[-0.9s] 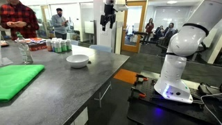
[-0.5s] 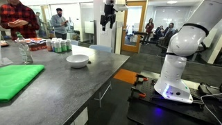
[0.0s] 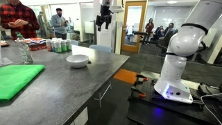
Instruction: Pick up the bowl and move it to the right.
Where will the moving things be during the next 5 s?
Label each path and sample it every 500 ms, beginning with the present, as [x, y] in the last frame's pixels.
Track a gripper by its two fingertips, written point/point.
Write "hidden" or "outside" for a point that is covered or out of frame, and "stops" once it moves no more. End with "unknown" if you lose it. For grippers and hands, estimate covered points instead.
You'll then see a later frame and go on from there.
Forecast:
white bowl: [78, 61] [78, 61] [78, 61] [78, 61] [77, 62] [76, 62] [77, 57] [81, 50] [86, 50] [87, 51] [87, 52]
gripper: [106, 29]/[99, 31] [92, 41]/[84, 42] [86, 46]/[78, 47] [87, 49]/[82, 51] [87, 57]/[83, 59] [84, 60]/[82, 61] [80, 55]/[80, 55] [88, 49]/[87, 49] [94, 50]/[94, 50] [94, 50]/[94, 50] [95, 52]/[95, 52]

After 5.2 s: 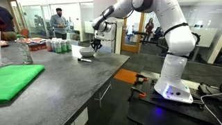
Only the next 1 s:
gripper: [95, 52]/[94, 52] [98, 47]/[92, 46] [95, 40]/[87, 40]

